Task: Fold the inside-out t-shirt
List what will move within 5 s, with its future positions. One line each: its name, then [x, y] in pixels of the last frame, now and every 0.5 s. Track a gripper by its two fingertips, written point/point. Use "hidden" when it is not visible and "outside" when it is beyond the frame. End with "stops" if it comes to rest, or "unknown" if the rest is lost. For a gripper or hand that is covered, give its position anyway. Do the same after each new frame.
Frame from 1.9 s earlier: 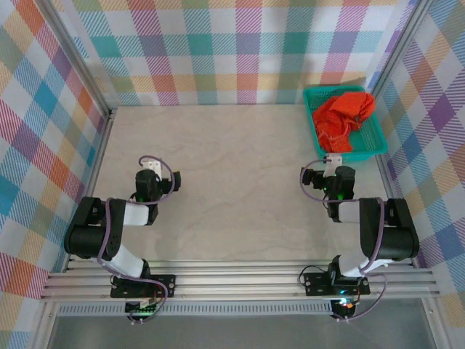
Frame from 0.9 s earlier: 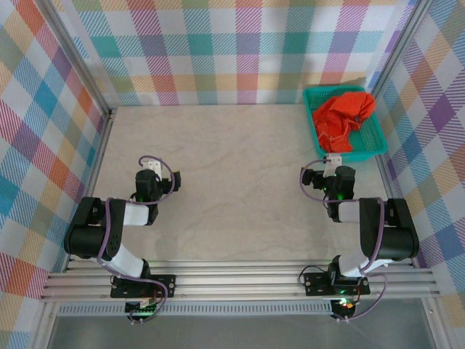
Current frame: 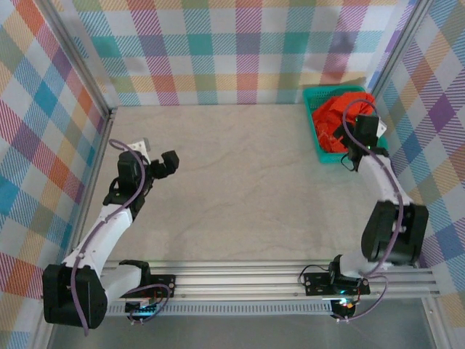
orange t-shirt: [341, 119] [341, 118] [340, 117] [340, 116] [319, 119] [295, 135] [279, 158] [281, 157] [283, 157] [263, 166] [242, 175]
robot's left gripper: [149, 161]/[172, 154] [130, 177]/[152, 162] [141, 181]/[161, 167] [154, 179]/[171, 166] [162, 172]/[178, 161] [177, 173]/[194, 165] [190, 184]/[209, 179] [235, 173]/[254, 171] [241, 169]/[241, 169] [203, 152]/[203, 152] [185, 162]/[185, 162]
robot's right gripper: [343, 131]/[363, 148] [333, 124]/[345, 136] [332, 139]/[332, 139] [347, 97]/[348, 97] [320, 65]/[320, 65] [226, 101]/[226, 101] [227, 144]/[243, 147] [290, 164]/[306, 172] [299, 172]/[315, 181] [270, 171]/[286, 179] [264, 159]/[271, 163]

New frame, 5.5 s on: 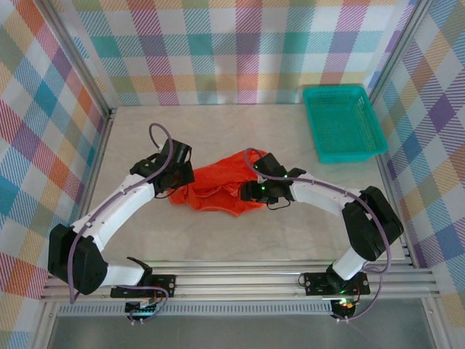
orange t-shirt: [222, 185] [218, 176] [215, 167] [202, 168] [216, 177] [224, 182] [224, 181] [222, 181] [222, 179] [229, 177] [233, 200]
robot's left gripper: [183, 175]/[183, 175] [178, 178]/[179, 178] [164, 155]/[164, 155] [121, 126]/[121, 126] [147, 115]/[147, 115] [177, 145]/[190, 139] [172, 169]/[186, 164] [172, 215]/[186, 211] [185, 224]/[186, 224] [163, 200]/[163, 200] [163, 215]/[177, 212]
robot's right gripper: [244, 196]/[257, 197] [236, 201]/[245, 202] [241, 170]/[241, 170] [262, 130]/[262, 130] [268, 110]/[268, 110] [250, 130]/[258, 132] [258, 163]/[274, 165] [259, 211]/[275, 211] [259, 204]/[262, 204] [280, 197]/[280, 197] [282, 223]/[296, 225]

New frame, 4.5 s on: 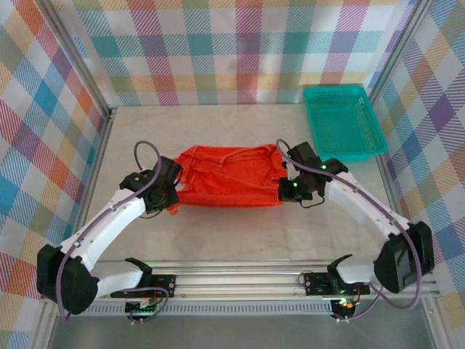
orange t-shirt: [229, 177] [233, 200] [235, 209] [235, 210] [235, 210] [235, 210] [232, 195] [223, 148] [220, 135] [230, 171] [240, 188]
robot's left gripper: [162, 200]/[163, 200] [163, 215]/[177, 211] [203, 171]/[216, 168] [228, 164]/[240, 163] [224, 170]/[234, 170] [227, 168]/[227, 168] [214, 138]/[215, 138] [180, 72]/[180, 72] [144, 73]/[144, 73] [193, 83]/[193, 83] [197, 134]/[208, 134]
robot's right gripper: [280, 197]/[280, 197] [282, 223]/[296, 225] [278, 172]/[289, 176] [279, 162]/[289, 167] [277, 164]/[287, 168] [274, 160]/[280, 163] [276, 142]/[276, 143] [275, 78]/[275, 78] [285, 91]/[285, 91] [267, 88]/[267, 88] [254, 131]/[266, 131]

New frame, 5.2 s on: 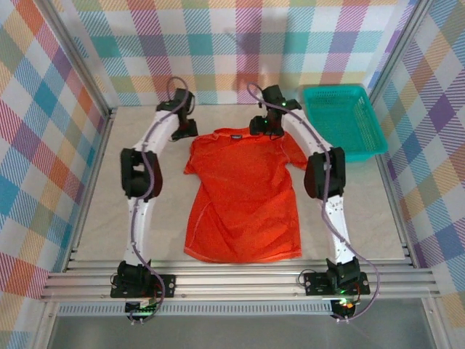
orange t-shirt: [244, 194] [244, 194] [244, 194] [240, 192] [239, 193] [239, 193] [238, 191] [235, 186] [235, 172] stops
robot's left gripper: [181, 136]/[192, 134] [175, 163]/[182, 159] [185, 170]/[187, 168] [153, 139]/[154, 139] [138, 140]/[145, 137] [204, 129]/[212, 127] [217, 136]/[223, 133] [199, 124]/[204, 120] [194, 131]/[202, 129] [218, 198]/[224, 197] [204, 201]/[209, 200]
robot's right gripper: [254, 132]/[267, 132] [245, 160]/[257, 162] [240, 164]/[252, 167] [248, 175]/[259, 178] [247, 174]/[259, 178] [249, 160]/[261, 163] [249, 182]/[261, 185] [243, 201]/[258, 204] [244, 173]/[258, 176] [266, 207]/[276, 210] [271, 207]/[281, 210]

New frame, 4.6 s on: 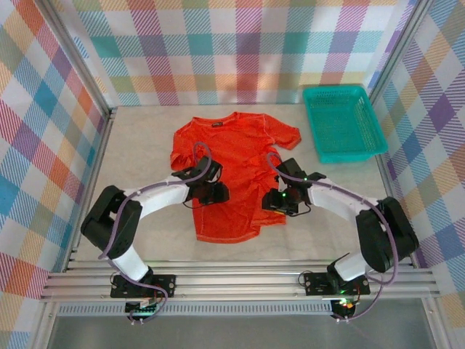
robot's left gripper: [221, 198]/[226, 197] [199, 200]/[204, 199] [206, 192]/[212, 191] [206, 191]/[211, 190] [205, 192]/[211, 191] [206, 193]/[212, 191] [206, 193]/[212, 191] [205, 193]/[211, 192] [232, 206]/[237, 208] [248, 219]/[253, 227] [249, 213]/[249, 214]
robot's right gripper: [264, 208]/[274, 210] [275, 205]/[285, 208] [272, 208]/[279, 210] [277, 221]/[286, 226] [283, 224]/[284, 225] [274, 215]/[281, 218] [272, 215]/[279, 219] [274, 216]/[274, 216] [270, 206]/[271, 206] [269, 195]/[269, 195] [271, 193]/[271, 193]

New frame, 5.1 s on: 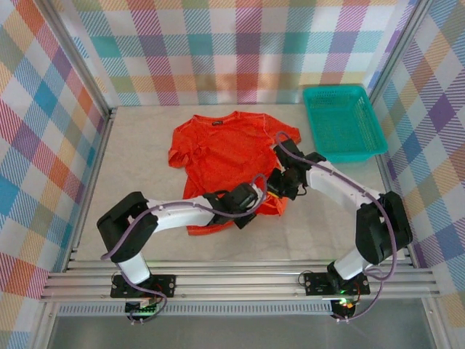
orange t-shirt: [232, 169] [233, 163] [233, 163] [233, 163] [233, 163] [233, 162] [238, 159] [235, 159] [237, 158] [237, 155] [236, 154]
robot's left gripper: [247, 209]/[247, 210] [267, 168]/[269, 169] [238, 197]/[245, 203] [249, 192]/[259, 199] [235, 186]/[239, 189] [226, 185]/[227, 185] [240, 161]/[240, 161] [247, 170]/[248, 170] [246, 163]/[247, 163] [252, 148]/[252, 148] [231, 147]/[231, 147]
robot's right gripper: [272, 192]/[272, 192] [281, 162]/[281, 162] [277, 165]/[277, 165] [277, 165]/[277, 165] [284, 168]/[284, 168] [283, 167]/[284, 167] [292, 146]/[294, 147] [266, 190]/[273, 194] [237, 187]/[238, 188] [215, 129]/[227, 138] [204, 148]/[215, 156]

